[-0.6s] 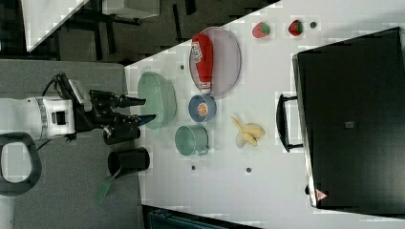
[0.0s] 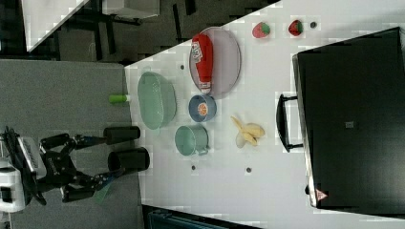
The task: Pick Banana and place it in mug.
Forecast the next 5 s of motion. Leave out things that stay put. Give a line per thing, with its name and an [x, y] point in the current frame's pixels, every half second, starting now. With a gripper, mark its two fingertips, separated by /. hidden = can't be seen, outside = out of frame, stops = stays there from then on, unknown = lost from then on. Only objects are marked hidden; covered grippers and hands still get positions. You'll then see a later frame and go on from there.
peeled yellow toy banana: [249, 133] [249, 133] [249, 132] [249, 131] [250, 130] [241, 132] [228, 136] [183, 132] [170, 140] [156, 148] [162, 147]
black robot gripper: [106, 140]/[121, 173] [169, 134]/[182, 160] [218, 129]/[231, 150] [229, 128]/[239, 145] [240, 128]/[248, 140] [234, 130]/[241, 141] [220, 134]/[226, 145] [173, 130]/[179, 142] [161, 138]/[167, 149] [149, 146]/[155, 157] [151, 145]/[158, 158]

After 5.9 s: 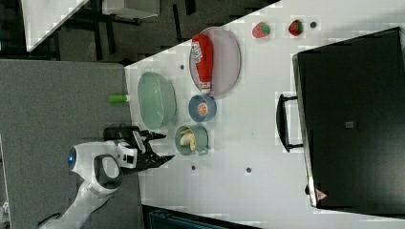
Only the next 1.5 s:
black robot gripper: [166, 136]/[175, 156] [152, 124]/[164, 147] [138, 112]/[153, 138] [130, 105]/[147, 133]

